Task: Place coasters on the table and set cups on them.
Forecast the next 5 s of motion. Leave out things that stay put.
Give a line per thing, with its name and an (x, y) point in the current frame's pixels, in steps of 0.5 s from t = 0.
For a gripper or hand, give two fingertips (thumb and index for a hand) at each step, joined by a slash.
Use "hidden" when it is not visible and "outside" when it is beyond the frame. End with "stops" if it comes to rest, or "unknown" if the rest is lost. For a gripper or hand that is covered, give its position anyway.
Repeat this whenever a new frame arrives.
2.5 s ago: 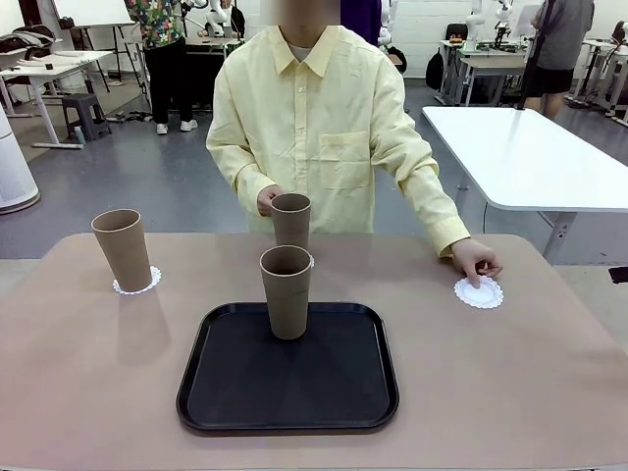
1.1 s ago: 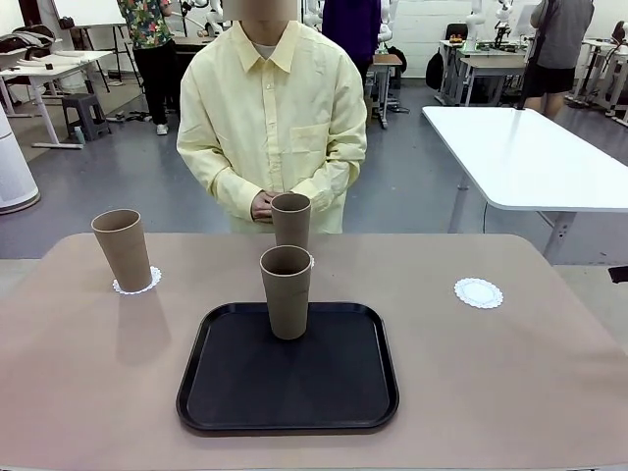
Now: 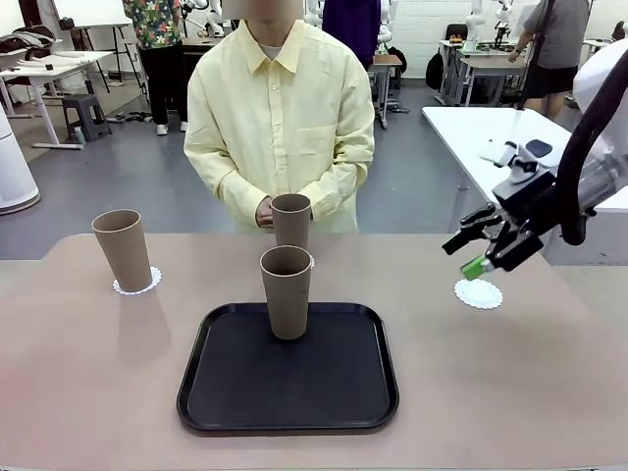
hand on the left: (278, 201)/(285, 216) (281, 207)/(287, 222) (284, 212)/(290, 228) stops
hand on the right: (280, 203)/(267, 218) (285, 209)/(274, 224) (289, 213)/(280, 229) stops
robot's right gripper: (447, 251)/(464, 274) (441, 258)/(457, 290) (440, 257)/(456, 289) (393, 242)/(406, 274) (344, 255)/(357, 287) (343, 259)/(349, 290) (341, 261)/(346, 291) (341, 262)/(346, 292) (331, 263)/(330, 291) (315, 273)/(316, 301) (307, 283)/(309, 312)

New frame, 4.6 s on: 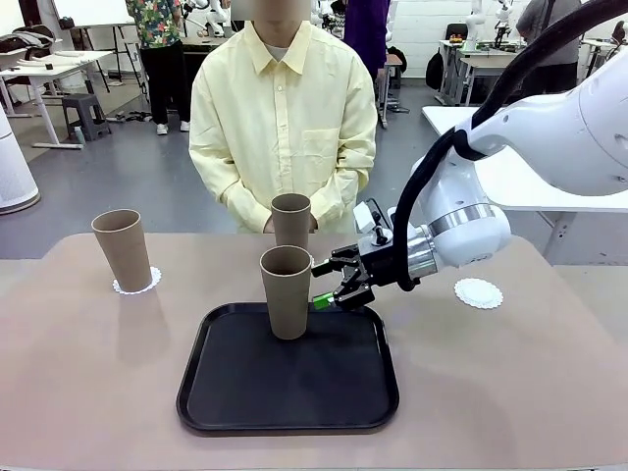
brown cup: (286, 291) (286, 291) (286, 291) (286, 291) (286, 291) (286, 291) (287, 289) (303, 264) (345, 196) (375, 184) (406, 173)
robot's right gripper: (312, 274)/(314, 302) (307, 287)/(308, 315) (302, 295)/(304, 323) (295, 295)/(297, 324) (289, 293)/(292, 323) (278, 294)/(281, 320) (273, 304)/(274, 311) (290, 274)/(292, 299) (338, 197)/(334, 220) (338, 199)/(334, 223) (397, 178)/(392, 198)

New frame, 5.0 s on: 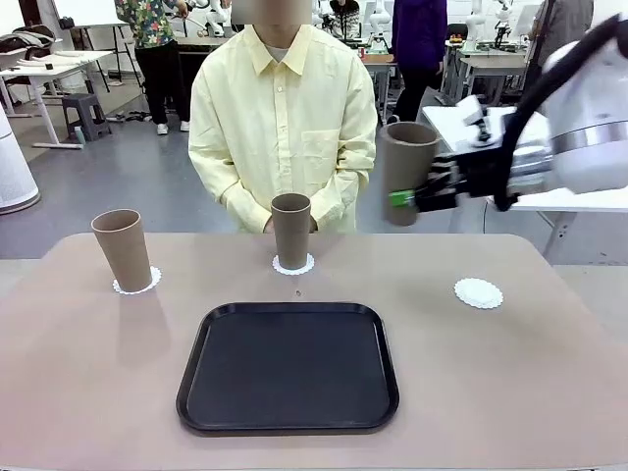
brown cup: (406, 173) (484, 161) (516, 158) (516, 159) (510, 187) (506, 220) (503, 242) (500, 249) (496, 254) (494, 258) (491, 261)
robot's right gripper: (397, 178)/(392, 198) (493, 163)/(487, 180) (502, 165)/(496, 182) (503, 166)/(497, 182) (493, 195)/(491, 208) (494, 230)/(493, 245) (489, 247)/(490, 264) (483, 251)/(487, 271) (479, 259)/(482, 278) (478, 261)/(481, 280) (475, 264)/(478, 283)

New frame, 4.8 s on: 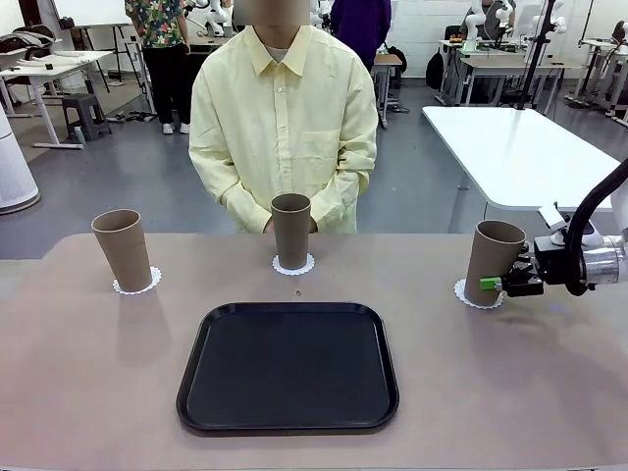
robot's right gripper: (476, 264)/(479, 283) (476, 262)/(480, 284) (476, 264)/(480, 286) (480, 270)/(485, 291) (502, 272)/(506, 293) (539, 266)/(536, 286) (564, 253)/(544, 277) (568, 209)/(544, 237) (563, 200)/(539, 227) stops

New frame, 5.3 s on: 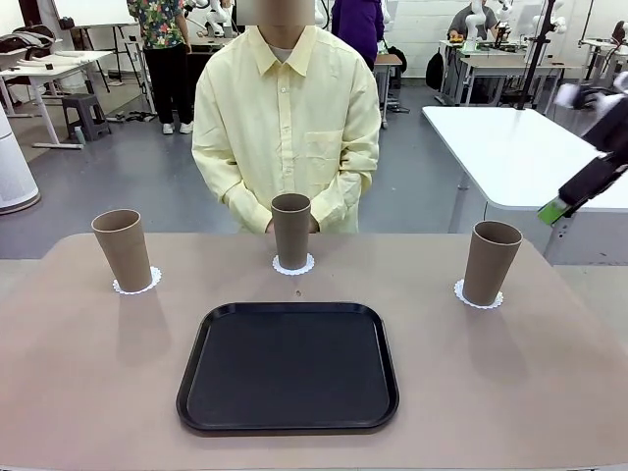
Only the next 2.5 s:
robot's right gripper: (563, 213)/(545, 218) (613, 239)/(605, 209) outside outside stops

